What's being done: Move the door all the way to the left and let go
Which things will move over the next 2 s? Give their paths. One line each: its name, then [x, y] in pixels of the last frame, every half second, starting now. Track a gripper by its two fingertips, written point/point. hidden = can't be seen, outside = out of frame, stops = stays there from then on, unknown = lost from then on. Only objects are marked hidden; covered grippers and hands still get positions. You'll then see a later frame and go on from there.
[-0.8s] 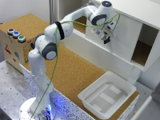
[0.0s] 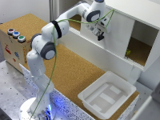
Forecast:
white sliding cabinet door: [106, 28] [102, 26] [98, 24] [92, 21] [89, 19]
gripper: [101, 31]/[99, 30] [100, 31]/[98, 29] [93, 27]/[91, 26] [89, 25]/[87, 24] [86, 23]/[84, 22]

